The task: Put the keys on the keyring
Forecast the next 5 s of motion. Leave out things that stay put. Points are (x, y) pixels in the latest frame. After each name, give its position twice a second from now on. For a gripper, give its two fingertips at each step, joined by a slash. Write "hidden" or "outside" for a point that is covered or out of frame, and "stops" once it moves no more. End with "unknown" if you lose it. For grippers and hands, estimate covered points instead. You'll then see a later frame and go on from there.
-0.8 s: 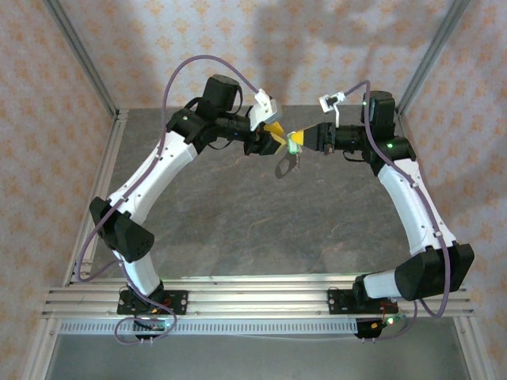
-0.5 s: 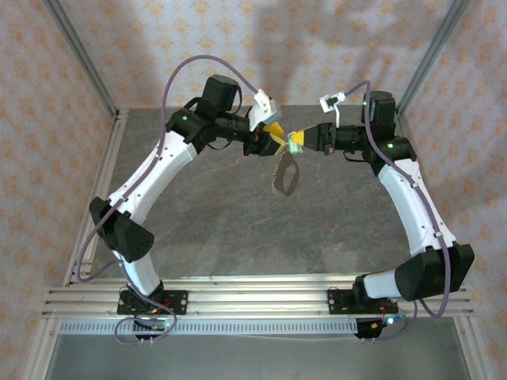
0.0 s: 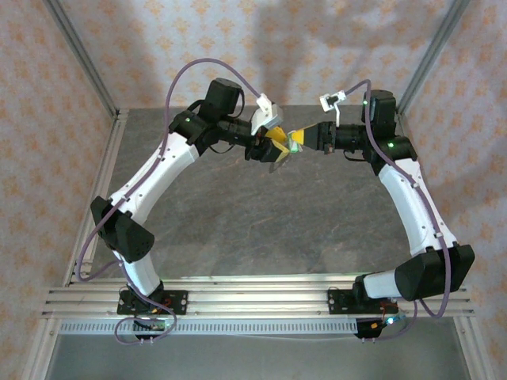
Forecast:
metal keyring holder with handle: (280, 159) (287, 165) (286, 162) (285, 160) (278, 148) (272, 135) (275, 132) (278, 135) (280, 135) (283, 136) (286, 137)
key with green tag: (294, 145) (295, 144) (295, 145) (296, 146) (291, 141) (286, 134) (288, 130) (293, 133) (299, 132) (305, 131) (308, 127)
robot's left gripper: (286, 140)/(288, 152) (288, 147)/(288, 150) (290, 140)/(291, 145) (292, 143)/(292, 143) (288, 135)/(288, 135) (281, 122)/(281, 122) (284, 115)/(284, 115) (289, 119)/(289, 119) (291, 119)/(291, 119) (294, 122)/(294, 122) (296, 124)/(296, 124)
robot's right gripper: (293, 136)/(293, 136) (294, 135)/(294, 135) (294, 136)/(294, 136) (295, 136)/(295, 136) (299, 144)/(300, 143) (306, 147)/(311, 146) (307, 136)/(312, 135) (294, 136)/(299, 133) (288, 135)/(291, 133) (297, 140)/(297, 140) (301, 136)/(301, 136)

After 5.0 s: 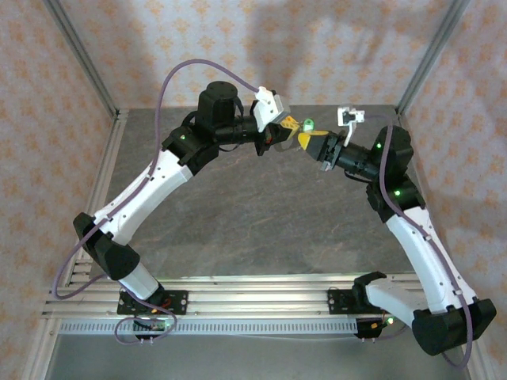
metal keyring holder with handle: (286, 137) (285, 136) (289, 142) (290, 138) (290, 131) (286, 139) (279, 155) (273, 168) stops
key with green tag: (308, 127) (307, 124) (308, 118) (306, 116) (298, 114) hidden hidden (265, 192) stops
robot's left gripper: (296, 124)/(296, 124) (295, 122)/(295, 122) (291, 119)/(291, 121) (276, 119)/(284, 129) (261, 122)/(271, 130) (257, 126)/(267, 134) (249, 129)/(260, 136) (246, 132)/(257, 139) (238, 130)/(253, 138) (141, 153)/(173, 146) (144, 187)/(172, 181)
robot's right gripper: (301, 136)/(301, 136) (301, 133)/(301, 133) (298, 131)/(298, 131) (299, 124)/(299, 124) (290, 123)/(290, 123) (284, 148)/(284, 148) (267, 176)/(267, 176) (263, 190)/(263, 190) (267, 187)/(280, 193) (343, 149)/(367, 166) (352, 178)/(379, 189)

